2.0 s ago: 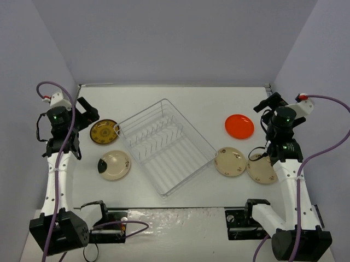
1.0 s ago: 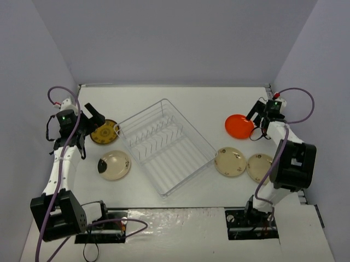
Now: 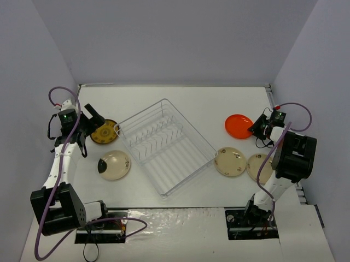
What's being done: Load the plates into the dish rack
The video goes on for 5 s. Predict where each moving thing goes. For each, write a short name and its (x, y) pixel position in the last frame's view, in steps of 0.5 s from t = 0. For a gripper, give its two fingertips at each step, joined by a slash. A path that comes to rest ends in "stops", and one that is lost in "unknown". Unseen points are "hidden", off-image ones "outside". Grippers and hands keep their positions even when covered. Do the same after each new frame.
red plate: (240, 127) (238, 126) (235, 96) (185, 84) (176, 107) (176, 113) (176, 116) (175, 118) (175, 122) stops
robot's left gripper: (87, 129)/(102, 118) (86, 130)/(102, 119) (86, 130)/(101, 119) (86, 131)/(101, 119) (85, 131)/(100, 119) (84, 132)/(100, 120) (84, 132)/(100, 120) (84, 132)/(99, 120) (84, 134)/(99, 122) (82, 139)/(96, 125) (88, 143)/(97, 132)
robot's right gripper: (249, 131)/(253, 134) (251, 132)/(252, 133) (247, 84)/(248, 84) (184, 82)/(185, 81) (175, 94)/(175, 93) (175, 98)/(176, 97) (173, 103)/(174, 102) (174, 107)/(175, 106) (170, 110)/(181, 97) (181, 95)/(203, 87) (194, 100)/(216, 98)

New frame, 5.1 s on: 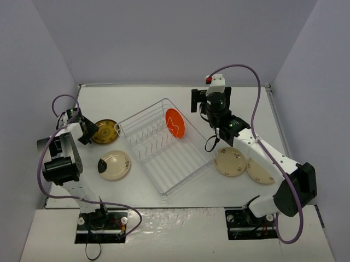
yellow patterned plate with dark rim: (104, 132) (106, 125) (98, 118) (95, 105) (132, 94) (158, 104) (171, 116) (172, 124) stops
robot's left gripper: (90, 140)/(96, 132) (93, 133)/(94, 132) (86, 129)/(86, 128) (76, 109)/(77, 108) (118, 80)/(119, 81) (154, 92)/(154, 93) (170, 107)/(169, 108) (169, 118)/(169, 119) (170, 122)/(170, 123) (171, 119)/(170, 120) (175, 117)/(174, 118)
robot's right gripper: (195, 99)/(217, 98) (202, 98)/(224, 98) (203, 99)/(226, 99) (197, 100)/(219, 98) (192, 103)/(212, 94) (201, 99)/(224, 90) (209, 100)/(232, 93) (211, 101)/(235, 95) stops

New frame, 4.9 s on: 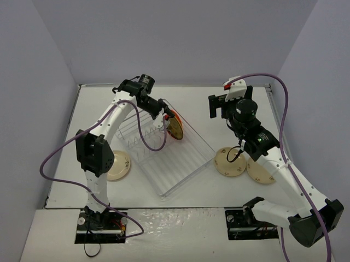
cream plate with small motifs: (230, 162) (230, 162) (230, 162) (230, 162) (230, 162) (230, 162) (230, 162) (230, 162) (232, 156) (234, 148) (235, 114)
robot's left gripper: (175, 117)/(174, 118) (173, 121)/(173, 121) (177, 113)/(167, 126) (180, 100)/(171, 117) (138, 50)/(161, 60) (85, 105)/(102, 93) (90, 111)/(106, 99) (90, 114)/(106, 102) (86, 116)/(102, 104) (83, 116)/(100, 103) (83, 118)/(99, 105)
robot's right gripper: (212, 101)/(236, 95) (212, 100)/(236, 94) (212, 101)/(235, 95) (215, 100)/(239, 98) (233, 123)/(252, 133) (232, 153)/(245, 170) (231, 166)/(241, 182) (235, 165)/(241, 176) (237, 167)/(240, 172) (238, 165)/(239, 166) (249, 115)/(251, 116)

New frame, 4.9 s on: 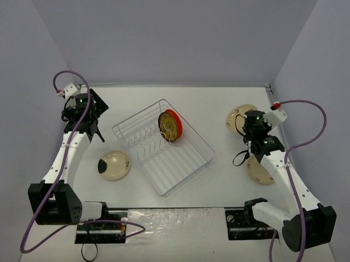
cream plate with small motifs: (242, 118) (189, 88) (170, 115) (166, 121) (163, 124) (165, 123) (163, 126) (161, 128) stops
robot's left gripper: (83, 117)/(99, 104) (80, 126)/(96, 112) (78, 135)/(94, 121) (77, 137)/(94, 123) (79, 142)/(94, 126) (80, 145)/(94, 129) (79, 145)/(93, 129) (79, 146)/(93, 129) (80, 151)/(93, 134) (83, 166)/(97, 149) (92, 183)/(105, 167)
robot's right gripper: (252, 124)/(253, 125) (202, 85)/(204, 84) (169, 100)/(169, 99) (163, 107)/(163, 106) (161, 112)/(162, 111) (165, 107)/(166, 106) (163, 110)/(164, 109) (162, 115)/(162, 114) (161, 120)/(163, 117) (153, 117)/(169, 103) (189, 86)/(212, 79)

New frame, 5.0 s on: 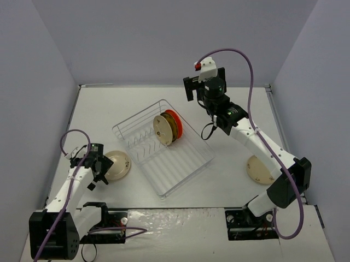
cream plate with dark green patch: (114, 165) (114, 165) (115, 163) (115, 159) (109, 159) (86, 149) (103, 100) (146, 108) (149, 127) (156, 125) (159, 126)
robot's left gripper: (93, 184)/(106, 167) (95, 186)/(106, 170) (98, 177)/(103, 169) (103, 169)/(104, 167) (96, 170)/(97, 168) (71, 162)/(72, 161) (91, 99)/(92, 99) (142, 91)/(142, 93) (150, 121)/(150, 122) (155, 112)/(155, 113) (158, 114)/(158, 115)
robot's right gripper: (190, 86)/(213, 79) (191, 86)/(214, 80) (195, 86)/(218, 81) (198, 84)/(221, 80) (199, 84)/(222, 80) (198, 84)/(222, 81) (200, 84)/(224, 80) (205, 84)/(229, 80) (206, 79)/(230, 77) stops

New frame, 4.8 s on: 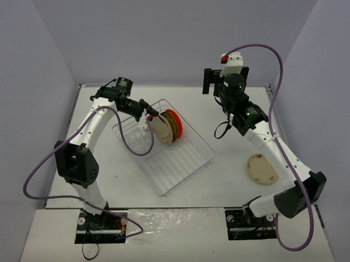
cream plate with dark green patch: (159, 126) (159, 126) (160, 122) (158, 127) (157, 132) stops
cream plate with small motifs: (263, 169) (263, 169) (263, 169) (263, 169) (263, 169) (263, 169) (263, 169) (263, 169) (263, 169) (262, 166) (267, 156)
robot's left gripper: (158, 115)/(158, 115) (159, 114)/(158, 115) (160, 113)/(159, 114) (159, 115)/(159, 115) (158, 120)/(158, 121) (161, 120)/(155, 131) (153, 66)/(163, 88) (97, 67)/(116, 63) (101, 84)/(116, 76) (97, 86)/(113, 77) (94, 86)/(110, 77)
robot's right gripper: (208, 79)/(232, 78) (208, 79)/(232, 78) (208, 78)/(232, 77) (208, 78)/(232, 77) (207, 78)/(232, 77) (208, 78)/(233, 78) (241, 94)/(263, 103) (281, 144)/(291, 163) (275, 165)/(278, 185) (274, 165)/(276, 177) (274, 168)/(274, 170)

